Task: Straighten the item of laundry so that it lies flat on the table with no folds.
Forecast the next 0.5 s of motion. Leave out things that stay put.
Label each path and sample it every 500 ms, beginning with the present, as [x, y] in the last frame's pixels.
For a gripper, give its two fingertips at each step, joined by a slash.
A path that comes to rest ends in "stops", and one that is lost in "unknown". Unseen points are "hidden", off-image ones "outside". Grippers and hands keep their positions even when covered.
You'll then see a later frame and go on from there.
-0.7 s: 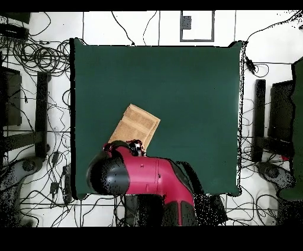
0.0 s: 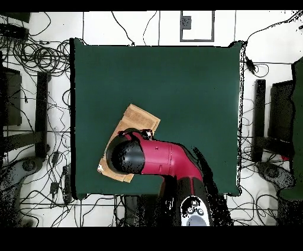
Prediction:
red robot arm's gripper: [127, 135]/[148, 135] [145, 132]/[166, 133]

